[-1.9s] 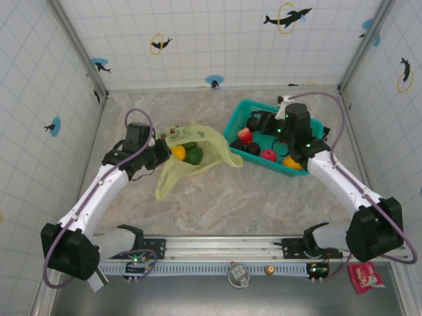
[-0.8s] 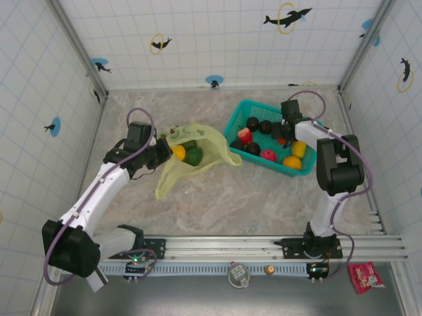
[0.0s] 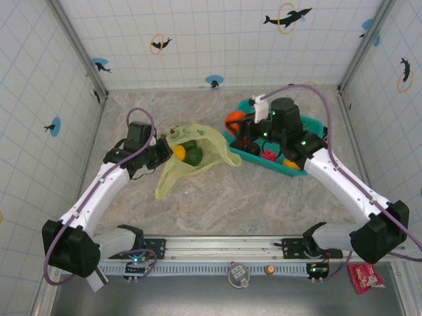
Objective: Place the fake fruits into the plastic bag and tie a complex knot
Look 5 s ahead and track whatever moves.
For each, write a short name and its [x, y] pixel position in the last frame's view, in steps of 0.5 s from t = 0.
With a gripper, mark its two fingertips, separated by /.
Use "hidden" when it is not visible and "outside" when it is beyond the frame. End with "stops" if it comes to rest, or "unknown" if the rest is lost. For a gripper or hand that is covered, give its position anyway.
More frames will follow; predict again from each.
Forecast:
red-orange round fruit: [236, 122] [210, 149] hidden hidden hidden [185, 142] stops
long yellow mango: hidden [299, 145] [299, 145] hidden hidden [299, 145] [299, 145] [291, 144] [287, 138] [236, 138] [199, 147]
robot's right gripper: [229, 123]/[242, 117] [194, 173]/[206, 161] [183, 145]/[199, 136] [184, 152]/[204, 142] [187, 139]/[204, 129] [261, 120]/[279, 126] [286, 135]/[309, 141] [282, 140]/[299, 145] [284, 135]/[293, 138] [248, 115]/[256, 116] [189, 157]/[197, 150]

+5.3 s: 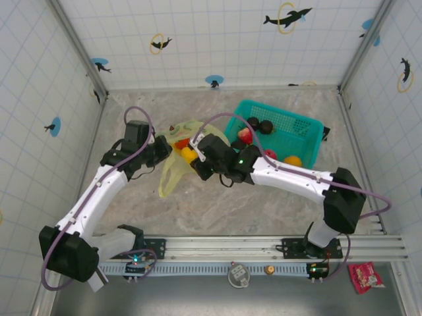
long yellow mango: [191, 157] hidden hidden [204, 153] hidden [203, 155] stops
dark purple round fruit: [266, 127] [266, 127] [266, 127] [266, 127] [266, 127] hidden hidden [266, 127] [263, 125] [266, 121] [232, 124]
yellow lemon-like fruit: [177, 149] [176, 151] [173, 152] [171, 154] stops
robot's left gripper: [171, 148]/[171, 148] [169, 151]/[169, 151] [168, 152]/[168, 152] [162, 154]/[162, 154] [159, 169]/[159, 169] [160, 170]/[160, 170] [163, 168]/[164, 168] [163, 165]/[163, 165] [164, 164]/[164, 164] [164, 164]/[164, 164] [165, 158]/[165, 158]
robot's right gripper: [192, 164]/[200, 158] [194, 139]/[203, 135] [193, 145]/[209, 138] [183, 148]/[197, 140] [190, 146]/[203, 136] [247, 118]/[264, 118] [252, 131]/[267, 132] [254, 121]/[268, 123] [259, 127]/[274, 129] [262, 127]/[275, 129] [231, 113]/[245, 112]

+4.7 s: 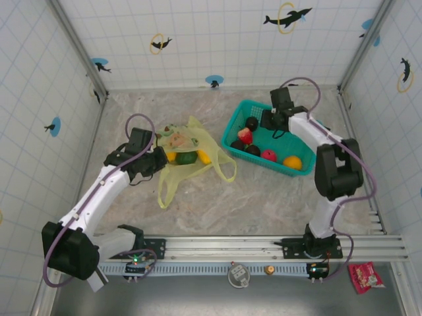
teal plastic basket: [273, 138] [273, 138] [273, 138] [273, 138] [273, 138] [273, 138] [273, 138] [273, 138] [272, 135] [270, 123] [267, 102]
dark purple round fruit: [267, 119] [214, 131] [198, 165] [193, 154] [190, 141] [193, 137] stops
dark purple round fruit: [251, 124] hidden [251, 124] [251, 124] [251, 124] [251, 124] [251, 124] [251, 124] [249, 122] [246, 113] [245, 94]
dark purple round fruit: [237, 145] [237, 145] [237, 145] hidden hidden hidden [237, 145] [237, 145] [238, 145] [239, 136] [238, 113]
dark purple round fruit: [253, 151] [253, 151] [253, 151] hidden hidden hidden hidden [253, 151] [254, 149] [254, 139] [252, 117]
red and cream peach: [245, 136] hidden [245, 136] [245, 136] [245, 136] [245, 136] [245, 136] [245, 136] [244, 135] [243, 126] [242, 105]
pink-red apple: [268, 156] [268, 156] [268, 156] hidden hidden hidden hidden [268, 156] [270, 153] [271, 140] [268, 118]
yellow-orange round citrus: [292, 163] hidden [292, 163] hidden hidden [292, 163] [292, 163] hidden [293, 158] [293, 143] [290, 119]
robot's left gripper: [164, 161]/[164, 161] [165, 158]/[165, 158] [166, 153]/[166, 153] stops
robot's right gripper: [263, 121]/[276, 123] [207, 131]/[220, 126] [188, 168]/[200, 160] [186, 136]/[201, 131] [186, 142]/[203, 136] [195, 162]/[207, 154] [246, 152]/[246, 152] [287, 167]/[294, 170] [287, 167]/[308, 177] [268, 152]/[287, 160] [254, 120]/[273, 128]

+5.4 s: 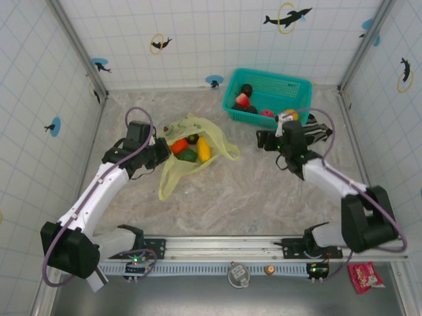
yellow-green plastic bag: [193, 147] [193, 147] [193, 147] [197, 146] [218, 141] [221, 145] [225, 149] [228, 153] [228, 153] [228, 152] [225, 146]
red-orange round fruit: [179, 145] [179, 145] [179, 145] [179, 145] hidden hidden hidden [224, 161] [224, 161] [224, 161] [219, 156]
long yellow mango: [204, 149] [204, 149] [204, 149] [210, 151] [242, 161] [243, 163] [245, 166] [246, 168] [246, 168] [246, 168] [243, 164]
dark purple round fruit: [193, 138] [193, 138] [193, 138] [193, 138] hidden hidden hidden [235, 157] stops
yellow lemon-like fruit: hidden hidden hidden [177, 151] [202, 161] [202, 164] [201, 167] stops
green avocado: [187, 155] [187, 155] [187, 155] [193, 156] [221, 165] [221, 170] [222, 174] [222, 179] [222, 179] [222, 179] [219, 173]
robot's left gripper: [170, 152]/[170, 151] [171, 150]/[171, 150] [171, 152]/[171, 152] [170, 145]/[170, 145] [184, 118]/[187, 117] [168, 110]/[183, 104] [183, 158]/[195, 160] [180, 169]/[188, 172] [184, 175]/[189, 178] [187, 177]/[189, 179] [179, 158]/[179, 158]
robot's right gripper: [258, 132]/[277, 132] [277, 161]/[296, 158] [232, 168]/[242, 148] [231, 143]/[231, 143] [234, 86]/[234, 86] [257, 100]/[257, 100] [267, 98]/[267, 98] [265, 95]/[265, 95] [264, 94]/[264, 94] [264, 93]/[264, 93] [269, 91]/[269, 91]

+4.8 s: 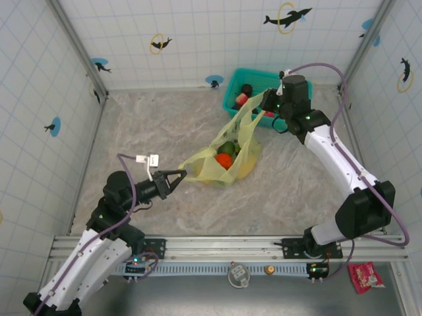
yellow-green plastic bag: [228, 152] [222, 136] [220, 133] [218, 129] [223, 140] [226, 145] stops
red-orange round fruit: [224, 161] [211, 149] [209, 147] [207, 145] [214, 148] stops
long yellow mango: [246, 168] [239, 159] [235, 158] [232, 158] [239, 164] stops
yellow lemon-like fruit: [202, 171] [196, 165] [191, 160] [187, 156] [195, 164] stops
green avocado: [222, 179] [213, 163] [210, 161] [206, 158] [216, 166] stops
robot's left gripper: [185, 172]/[185, 172] [167, 116]/[167, 116] [170, 95]/[170, 95] [164, 83]/[164, 83] [177, 114]/[177, 114] [166, 116]/[180, 119] [172, 137]/[187, 147] [185, 122]/[199, 132] [194, 117]/[195, 118] [194, 116]/[196, 118] [197, 117]/[199, 118]
robot's right gripper: [265, 94]/[265, 94] [271, 76]/[271, 76] [275, 83]/[275, 83] [281, 74]/[281, 74] [275, 101]/[275, 101] [276, 97]/[276, 97] [275, 95]/[275, 95] [273, 96]/[273, 96] [272, 98]/[286, 99] [262, 101]/[271, 101] [194, 121]/[200, 125]

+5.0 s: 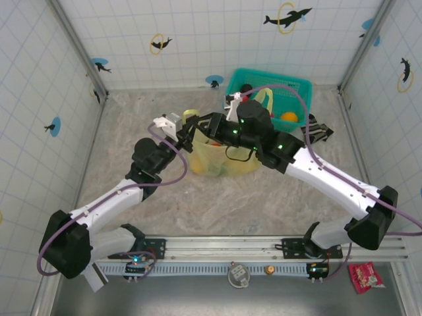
red-orange round fruit: [215, 150] [215, 150] [215, 150] [215, 150] [216, 152] [216, 156] [217, 159] [218, 160] stops
robot's left gripper: [197, 117]/[198, 118] [198, 117]/[200, 118] [199, 118]/[200, 119] [196, 117]/[203, 121] [186, 122]/[203, 135] [194, 125]/[208, 136] [195, 122]/[209, 137] [204, 122]/[210, 129] [210, 128]/[210, 128] [209, 129]/[210, 129] [202, 124]/[210, 134]
robot's right gripper: [195, 121]/[201, 125] [188, 107]/[192, 114] [188, 110]/[192, 117] [189, 109]/[189, 111] [200, 110]/[200, 110] [195, 107]/[195, 107] [195, 107]/[195, 107] [193, 110]/[193, 110] [201, 113]/[205, 113] [203, 113]/[203, 113] [199, 108]/[199, 108]

